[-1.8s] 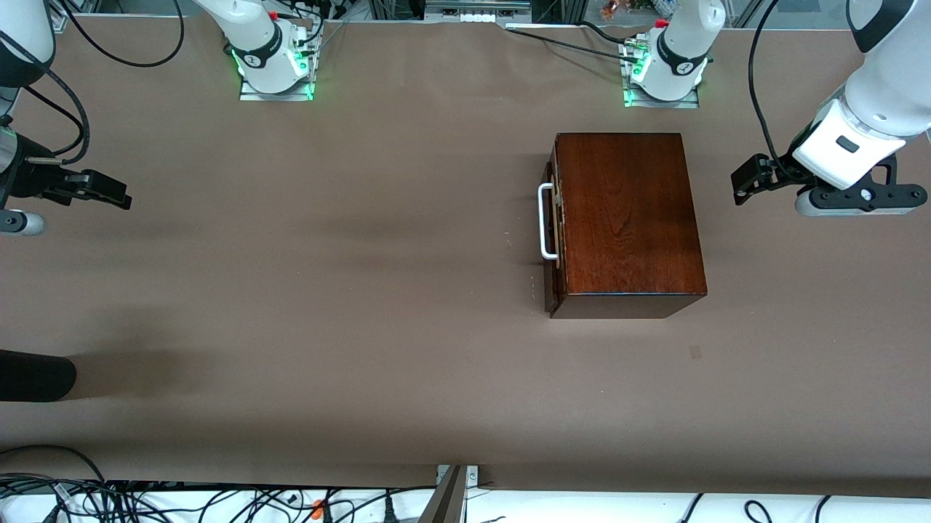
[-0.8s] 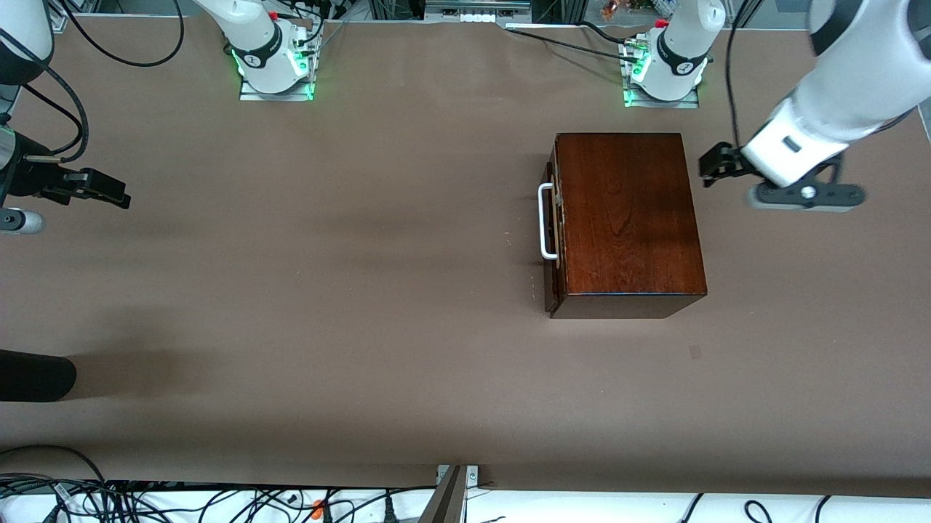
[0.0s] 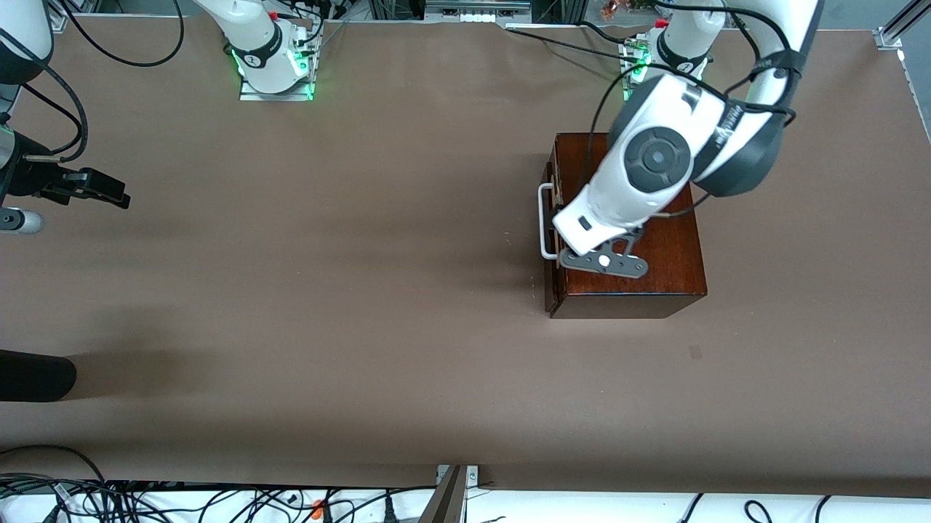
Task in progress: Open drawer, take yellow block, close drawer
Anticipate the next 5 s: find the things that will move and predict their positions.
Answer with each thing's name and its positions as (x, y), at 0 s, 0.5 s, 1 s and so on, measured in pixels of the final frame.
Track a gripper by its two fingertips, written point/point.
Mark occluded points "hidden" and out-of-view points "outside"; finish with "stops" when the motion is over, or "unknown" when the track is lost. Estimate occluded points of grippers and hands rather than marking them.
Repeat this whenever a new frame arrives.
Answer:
wooden drawer with white handle: (608, 222) (608, 222) (608, 222) (608, 222) (602, 222) (584, 222) (571, 222) (562, 222) (549, 222) (540, 222) (537, 222)
yellow block: hidden hidden hidden hidden hidden (559, 211) (547, 211) (539, 211) (526, 211) (516, 211) (512, 211)
robot's left gripper: (562, 230)/(610, 237) (512, 225)/(557, 228) (513, 221)/(554, 223) (514, 222)/(553, 224) (505, 225)/(542, 224) (480, 219)/(519, 219) (467, 219)/(506, 219) (455, 219)/(495, 219) (451, 219)/(491, 220) (431, 216)/(471, 218) (432, 212)/(473, 214)

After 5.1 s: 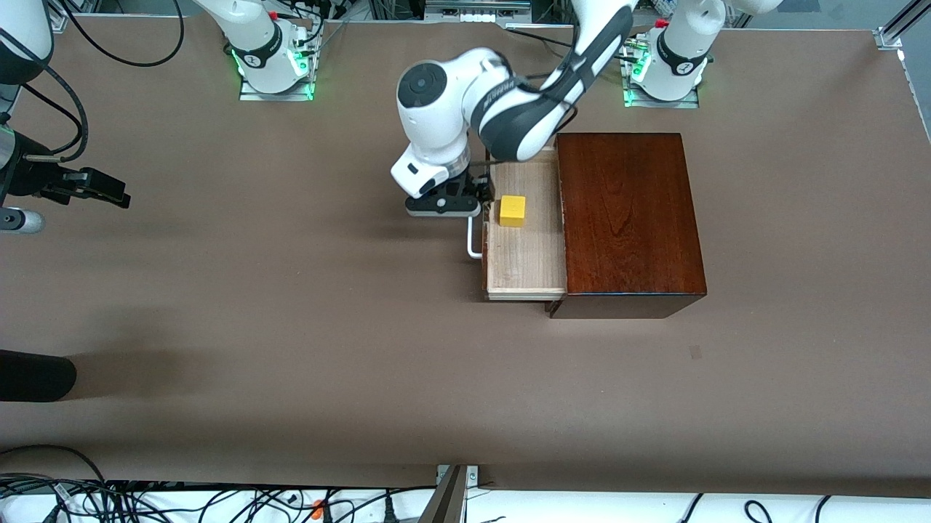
robot's left gripper: (438, 205)/(480, 205) (509, 181)/(559, 182) (614, 200)/(671, 208) (709, 220)/(766, 225) (722, 192)/(779, 195) (717, 174)/(776, 179) (720, 163)/(779, 167) (715, 173)/(773, 178) (705, 204)/(761, 210) stops
robot's right gripper: (71, 199)/(125, 203) (77, 200)/(132, 203) (162, 200)/(218, 193) (298, 175)/(349, 182) (408, 156)/(445, 185) (463, 167)/(476, 208) (505, 175)/(502, 216) (511, 186)/(505, 225) (509, 194)/(504, 231) (509, 197)/(505, 234) (516, 207)/(514, 229)

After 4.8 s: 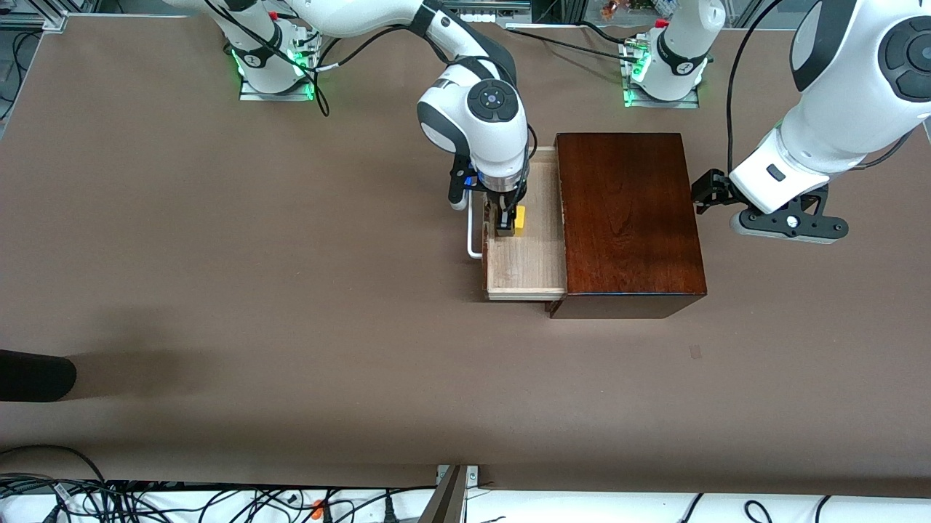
wooden drawer with white handle: (537, 222) (537, 222) (537, 222) (537, 222) (537, 222) (537, 222) (537, 222) (537, 222) (556, 222) (581, 222) (601, 222)
yellow block: (512, 218) (474, 207) (436, 196) (376, 191) (282, 196) (212, 207) (228, 223) (247, 227) (254, 226) stops
robot's left gripper: (701, 208)/(758, 215) (699, 208)/(756, 214) (689, 202)/(745, 211) (659, 202)/(711, 213) (564, 162)/(606, 190) (474, 185)/(485, 226) (456, 195)/(451, 233) (461, 205)/(453, 242) (475, 206)/(468, 244) (508, 211)/(503, 251) (531, 218)/(529, 259)
robot's right gripper: (513, 205)/(510, 232) (515, 197)/(512, 220) (469, 173)/(472, 199) (344, 170)/(361, 191) (221, 169)/(245, 180) (194, 201)/(218, 203) (213, 218)/(235, 220) (236, 222)/(256, 223) (236, 221)/(263, 223) (231, 227)/(267, 228) (182, 233)/(222, 233)

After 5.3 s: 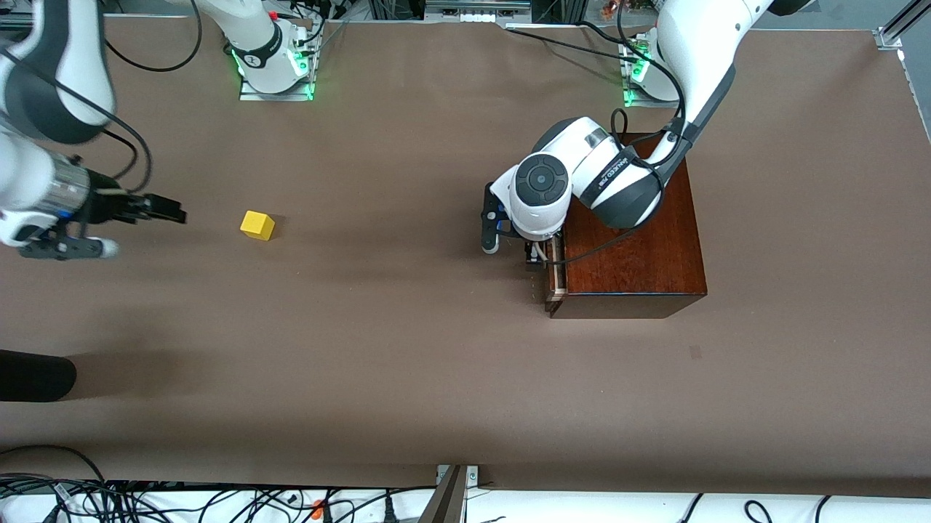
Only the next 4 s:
robot's left gripper: (535, 219)/(533, 260) (545, 219)/(544, 260) (551, 220)/(549, 261) (563, 209)/(570, 253) (638, 190)/(680, 229) (679, 199)/(743, 205) (731, 190)/(791, 183) (790, 189)/(846, 183) (790, 191)/(845, 185)
robot's right gripper: (136, 217)/(181, 217) (90, 195)/(144, 196) (81, 192)/(136, 195) (73, 183)/(128, 186) stops

